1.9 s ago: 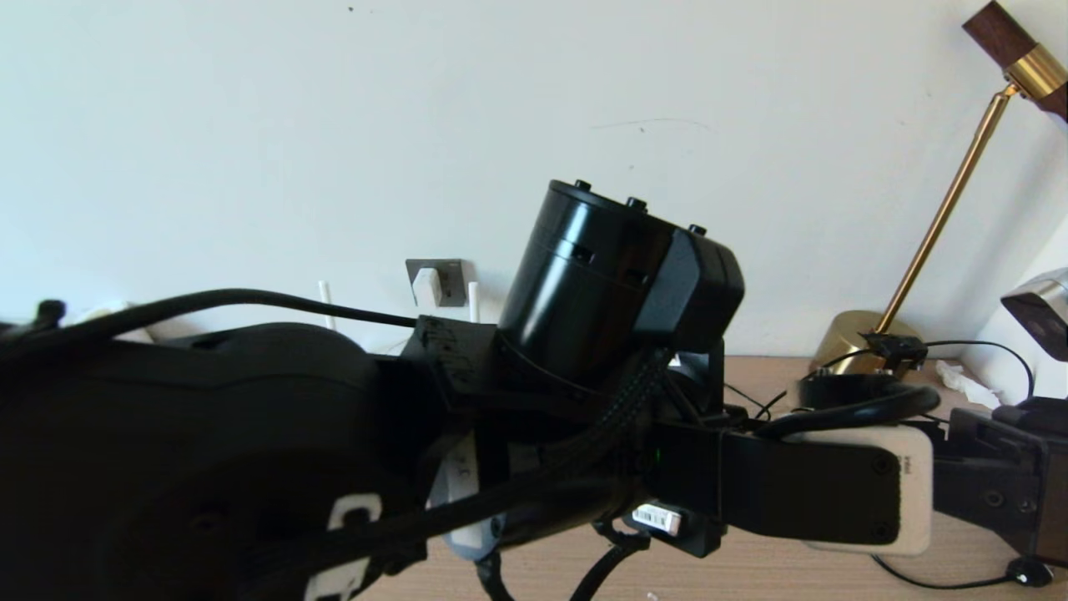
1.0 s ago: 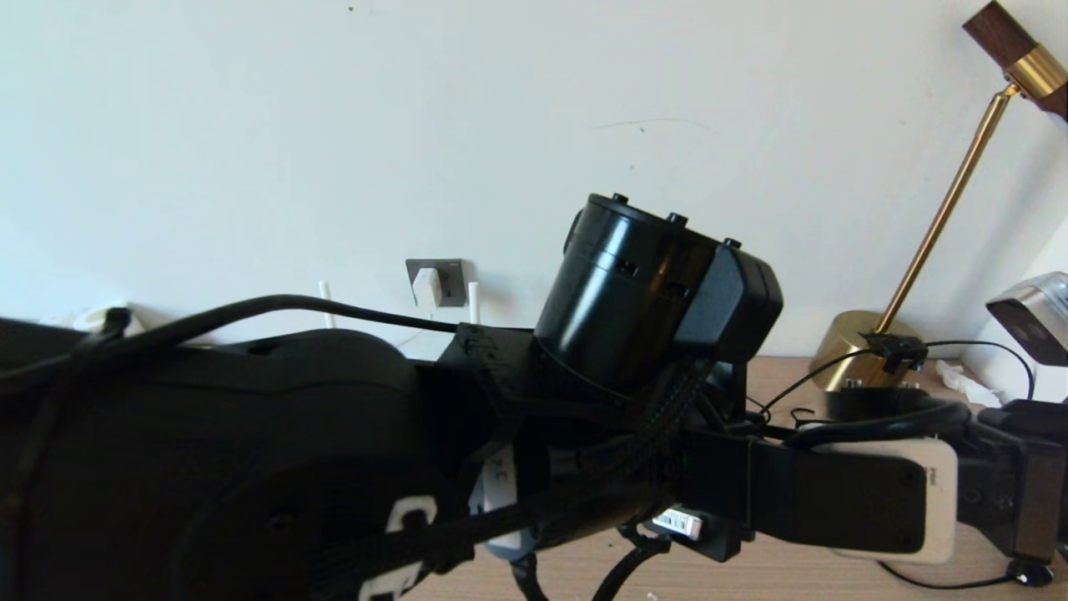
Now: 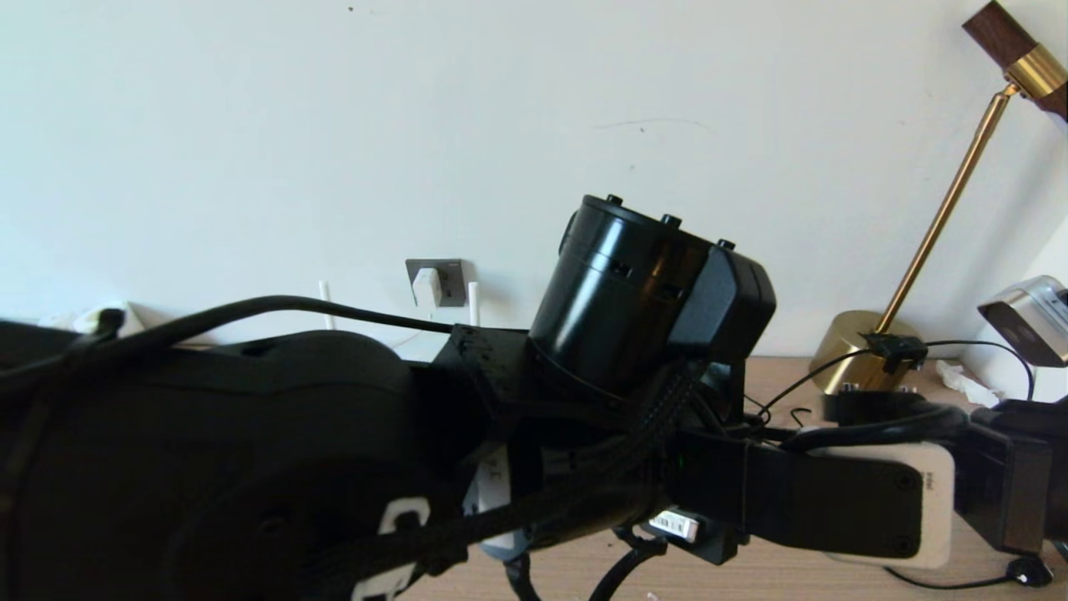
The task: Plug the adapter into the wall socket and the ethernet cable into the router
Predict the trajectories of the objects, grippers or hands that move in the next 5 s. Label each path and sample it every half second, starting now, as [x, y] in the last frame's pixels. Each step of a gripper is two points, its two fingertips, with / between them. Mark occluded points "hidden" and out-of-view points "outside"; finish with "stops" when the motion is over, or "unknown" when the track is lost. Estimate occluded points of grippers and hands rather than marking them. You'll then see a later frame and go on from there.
black ethernet cable: hidden hidden [551, 409] [498, 389] [471, 386] [465, 386] [462, 385] [459, 384] [459, 384] [459, 384] [434, 394]
left gripper: [910, 444]/[910, 461] [796, 367]/[806, 450] [683, 289]/[703, 440] [700, 252]/[728, 419] [725, 238]/[754, 414] [727, 233]/[754, 408] [724, 229]/[749, 401] [721, 226]/[745, 393] [722, 233]/[746, 389] [744, 307]/[750, 352] [716, 328]/[719, 347]
right gripper: [874, 446]/[874, 462] [846, 414]/[844, 432] [817, 382]/[814, 402] [790, 329]/[786, 356] [778, 322]/[775, 349] [773, 323]/[770, 350] [770, 322]/[766, 349] [766, 321]/[763, 347] [763, 322]/[760, 349] [761, 321]/[758, 348] [783, 306]/[774, 349]

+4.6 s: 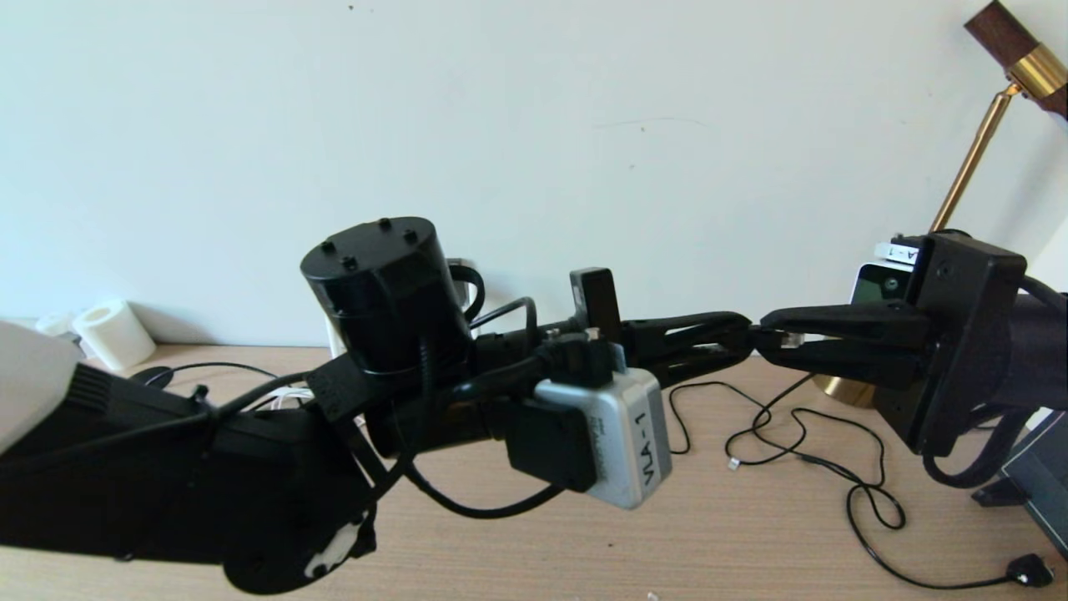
black ethernet cable: [459, 384] [428, 396] [396, 409] [349, 426] [304, 466] [276, 475] [280, 475] [278, 489] [289, 494] [301, 491] [304, 487]
left gripper: [749, 324]/[751, 344] [708, 330]/[712, 348] [667, 335]/[672, 351] [593, 331]/[600, 345] [461, 339]/[469, 345] [391, 369]/[401, 371] [393, 376]/[403, 378] [385, 412]/[395, 414] [382, 427]/[392, 429] [394, 427]/[404, 429] [404, 424]/[414, 426]
right gripper: [761, 321]/[758, 347] [789, 302]/[778, 349] [817, 284]/[799, 351] [841, 297]/[831, 357] outside outside outside outside outside outside outside

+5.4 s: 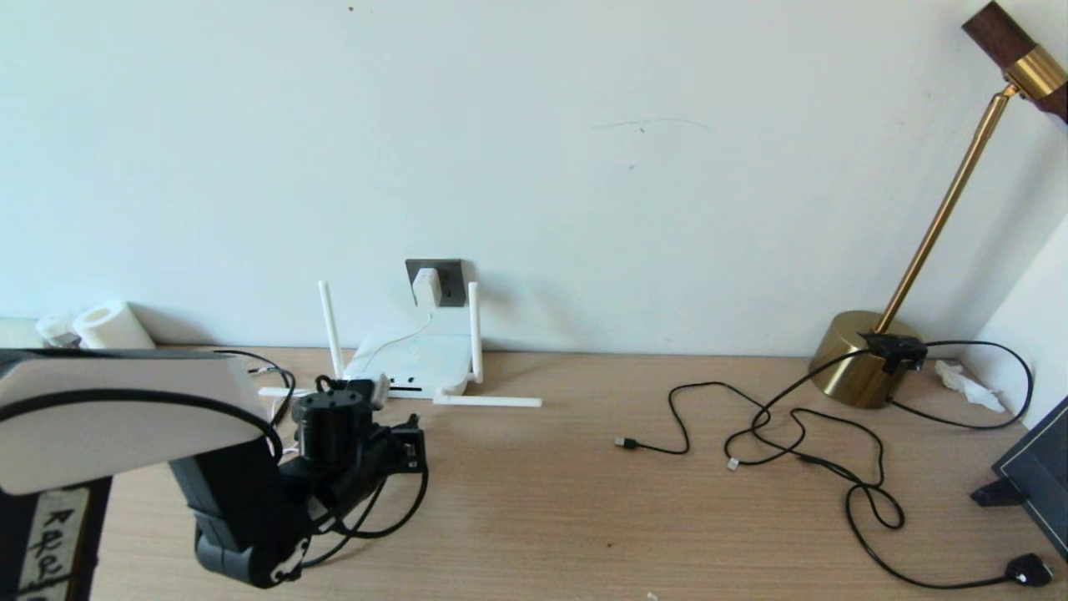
left gripper: [402, 424]/[412, 426] [398, 418]/[408, 420] [400, 415]/[410, 416] [399, 413]/[409, 414] [398, 410]/[408, 412] [397, 407]/[407, 408] stops

